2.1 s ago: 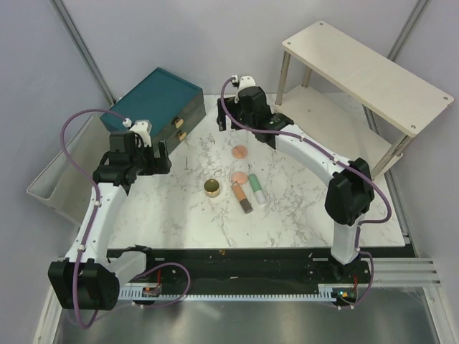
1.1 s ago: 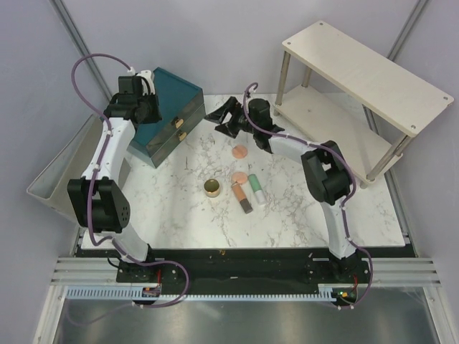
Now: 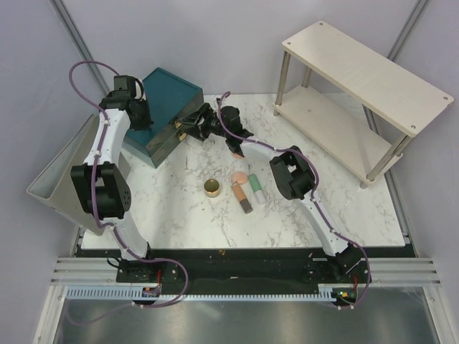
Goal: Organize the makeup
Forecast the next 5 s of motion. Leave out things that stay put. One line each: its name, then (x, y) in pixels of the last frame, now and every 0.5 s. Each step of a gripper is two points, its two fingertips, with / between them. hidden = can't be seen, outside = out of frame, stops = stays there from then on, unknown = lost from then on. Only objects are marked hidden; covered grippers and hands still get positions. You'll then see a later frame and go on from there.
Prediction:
clear upper drawer: (156, 113) (156, 113) (156, 113) (157, 114) (168, 120) (180, 128) stops
green tube with white cap: (257, 188) (257, 188) (257, 188) (257, 188) (257, 188) (257, 188) (257, 188) (257, 188) (257, 189) (260, 189) (244, 169)
robot's left gripper: (150, 127)/(150, 127) (150, 127)/(150, 127) (151, 126)/(151, 126) (151, 126)/(151, 126) (151, 126)/(151, 126) (152, 125)/(152, 125) (155, 125)/(155, 125) (156, 125)/(156, 125) stops
robot's right gripper: (179, 122)/(185, 131) (178, 120)/(183, 128) (177, 121)/(181, 127) (178, 126)/(178, 126) (192, 132)/(193, 133) (204, 139)/(205, 141) (213, 142)/(222, 148) (250, 172)/(264, 170) (253, 184)/(267, 181) (260, 187)/(261, 187) (243, 165)/(248, 164)

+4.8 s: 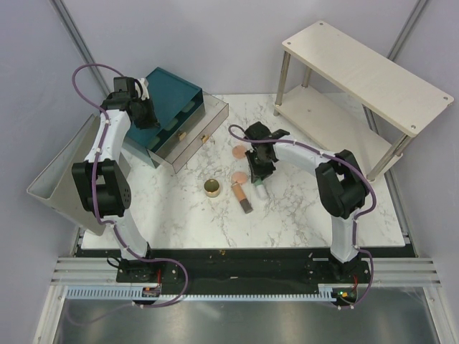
green tube with white cap: (259, 184) (218, 144) (201, 116) (191, 113) (183, 122) (174, 122) (170, 123) stops
tan foundation tube with gray cap: (242, 198) (242, 198) (242, 198) (242, 198) (242, 198) (242, 198) (242, 198) (243, 195) (225, 159) (199, 123) (186, 119)
robot's right gripper: (255, 181)/(259, 180) (215, 139)/(219, 139) (193, 108)/(196, 110) (199, 104)/(206, 108) (203, 101)/(214, 105) (233, 165)/(245, 163) (236, 200)/(247, 195) (241, 198)/(245, 197) (223, 164)/(227, 162) (193, 120)/(197, 122) (187, 114)/(193, 117)

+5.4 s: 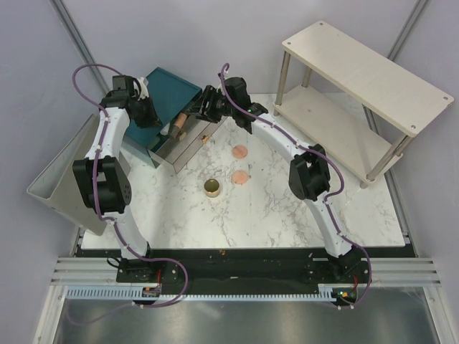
clear upper drawer: (181, 128) (181, 128) (181, 128) (170, 122) (161, 116) (156, 113) stops
robot's right gripper: (188, 112)/(196, 117) (216, 123)/(216, 123) (210, 138)/(210, 138) (194, 126)/(194, 126) (183, 121)/(183, 121) (178, 117)/(180, 121) (194, 134)/(198, 142) (189, 135)/(194, 147) (184, 134)/(187, 146) stops

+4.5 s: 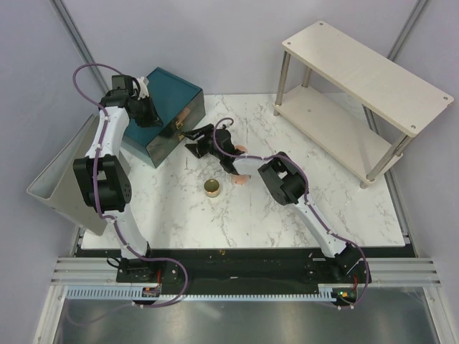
clear lower drawer: (160, 125) (160, 125) (160, 125) (160, 125) (169, 131) (183, 139) (187, 141) stops
robot's right gripper: (182, 135)/(186, 146) (182, 137)/(185, 145) (180, 133)/(183, 143) (181, 136)/(183, 140) (192, 139)/(194, 142) (211, 148)/(211, 148) (215, 144)/(221, 148) (211, 157)/(224, 155) (205, 189)/(217, 180) (206, 195)/(217, 184) (206, 197)/(217, 186)

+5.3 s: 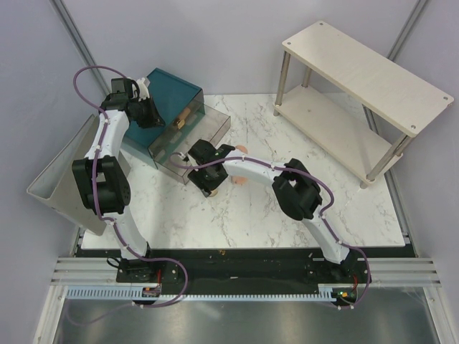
round gold jar: (211, 188) (207, 172) (201, 151) (193, 144) (187, 155) stops
round pink makeup puff: (240, 151) (240, 151) (240, 151) (240, 151) (240, 151) (240, 151) (240, 151) (240, 151) hidden hidden (202, 126)
robot's right gripper: (206, 195)/(216, 186) (207, 193)/(217, 184) (190, 142)/(202, 136) (186, 150)/(197, 145) (179, 151)/(194, 145) (200, 140)/(217, 135) (233, 143)/(249, 141) (233, 152)/(246, 150) (242, 149)/(242, 149) (229, 126)/(229, 126) (193, 129)/(203, 126)

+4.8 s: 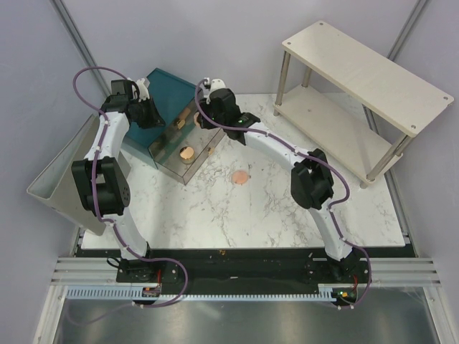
round pink makeup puff: (200, 119) (204, 137) (207, 142) stops
round pink makeup puff: (240, 177) (240, 177) (240, 177) (240, 177) (240, 177) (240, 177) (229, 158) (210, 147) (201, 140) (194, 141) (191, 143)
robot's right gripper: (198, 119)/(204, 118) (195, 128)/(209, 125) (199, 131)/(215, 127) (227, 150)/(238, 146) (236, 178)/(245, 175) (239, 176)/(239, 176) (227, 155)/(227, 155) (206, 143)/(206, 143) (198, 135)/(198, 135) (194, 134)/(204, 134) (206, 134)/(206, 134)

